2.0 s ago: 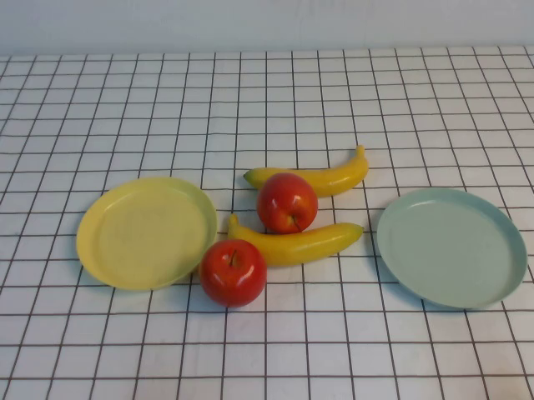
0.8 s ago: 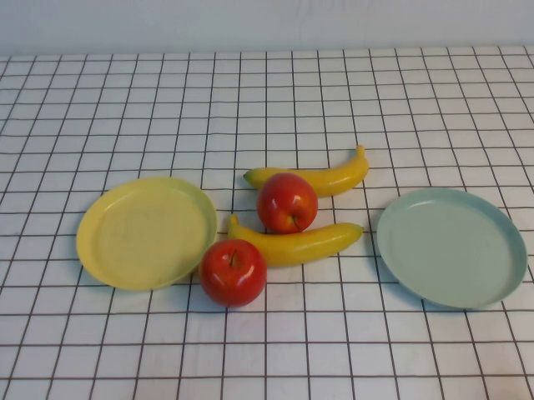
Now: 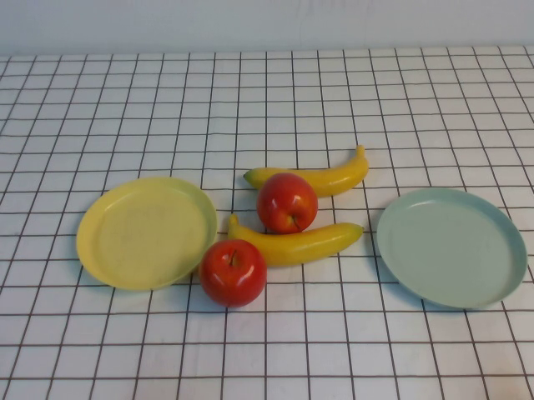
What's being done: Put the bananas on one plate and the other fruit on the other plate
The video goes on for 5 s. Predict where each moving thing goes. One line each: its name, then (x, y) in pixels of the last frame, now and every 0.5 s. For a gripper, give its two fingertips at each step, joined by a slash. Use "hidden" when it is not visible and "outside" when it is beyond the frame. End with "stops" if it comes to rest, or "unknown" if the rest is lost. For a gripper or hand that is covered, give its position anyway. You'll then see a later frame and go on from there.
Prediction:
robot's left gripper: outside outside outside outside outside outside (91, 200)/(91, 200) (164, 217)/(185, 239) (185, 229)/(210, 259) (205, 255)/(232, 299) (184, 234)/(211, 280)

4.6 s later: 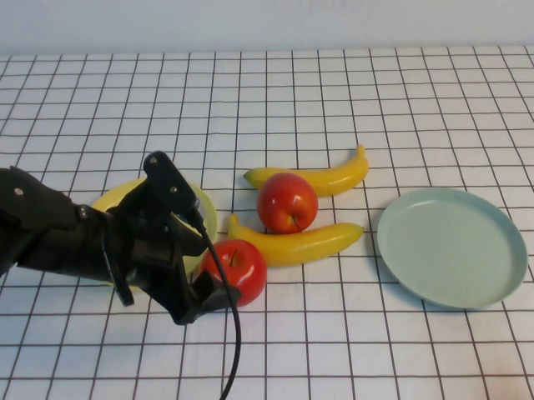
red apple: (233, 273) (233, 273) (233, 272) (234, 271) (235, 271) (237, 268) (238, 263) (219, 202) (152, 181) (137, 222) (133, 219)
robot's left gripper: (204, 254)/(231, 297) (182, 231)/(210, 277) (208, 231)/(237, 277) (226, 241)/(254, 286) (222, 242)/(248, 289) (225, 245)/(250, 290) (228, 242)/(251, 282) (205, 157)/(239, 201) (116, 160)/(158, 183) (116, 200)/(154, 220) (107, 185)/(151, 211)

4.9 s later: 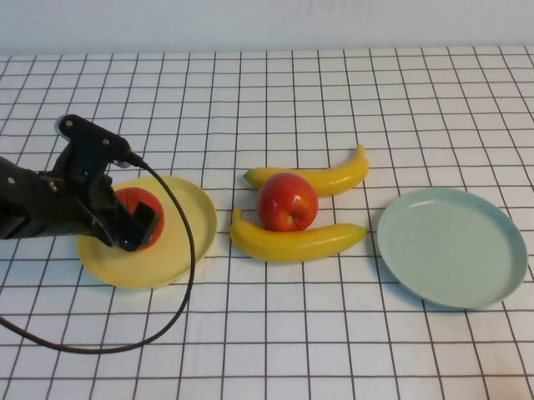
robot's left gripper: (111, 195)/(154, 220) (100, 163)/(147, 191) (110, 201)/(154, 224) (106, 198)/(151, 220) (111, 206)/(154, 229) (114, 185)/(158, 206) (173, 139)/(216, 162) (242, 167)/(280, 196) (260, 172)/(291, 208) (275, 162)/(302, 198) (281, 177)/(307, 211)

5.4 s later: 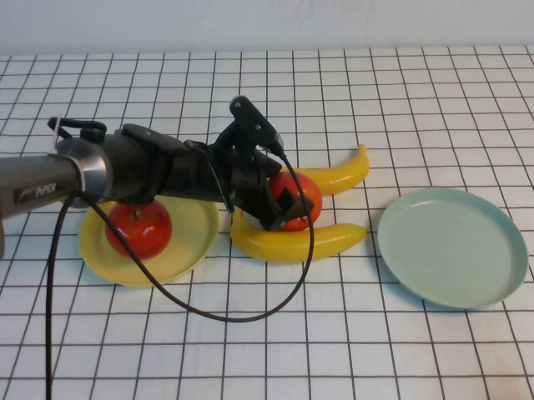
red apple: (139, 227) (139, 227) (139, 227) (124, 230) (112, 241) (115, 249) (119, 252) (114, 250) (124, 253) (119, 252) (119, 253)
red apple: (293, 202) (255, 181) (218, 160) (177, 193) (169, 206) (170, 204) (178, 199) stops
robot's left gripper: (281, 177)/(308, 210) (283, 163)/(306, 194) (201, 134)/(234, 161) (161, 170)/(194, 195) (148, 184)/(186, 210) (144, 174)/(184, 200) (140, 167)/(171, 185) (162, 144)/(162, 144) (63, 179)/(63, 179) outside outside

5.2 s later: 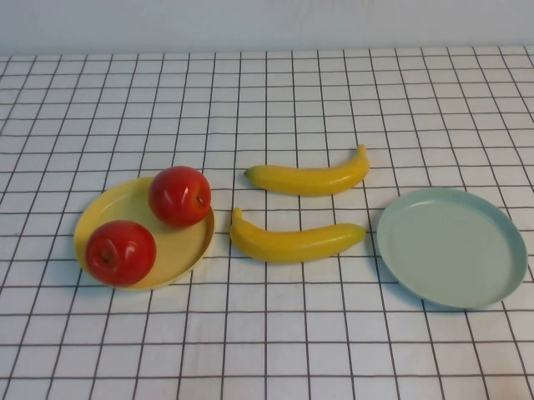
robot's right gripper: outside outside outside outside outside outside outside outside (391, 169)/(391, 169) (307, 222)/(316, 197) (293, 259)/(292, 218)

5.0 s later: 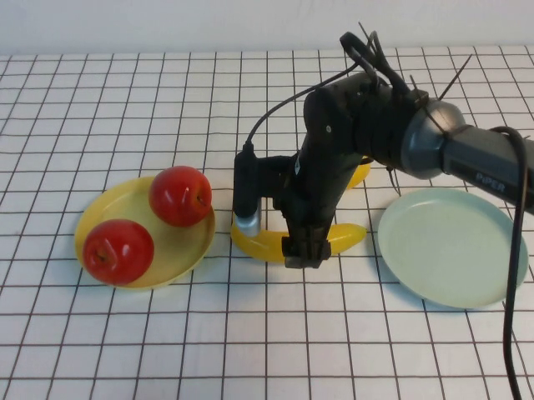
yellow banana: (295, 242) (300, 239) (353, 232) (436, 224) (496, 232) (478, 238) (471, 236) stops
robot's right gripper: (293, 259)/(292, 218) (290, 263)/(290, 239) (313, 201)/(322, 176) (403, 228)/(424, 214) (471, 236)/(496, 225) (450, 234)/(474, 226) (439, 236)/(477, 224) (389, 136)/(419, 105) (316, 174)/(329, 138) (311, 189)/(319, 152) (304, 190)/(313, 158)

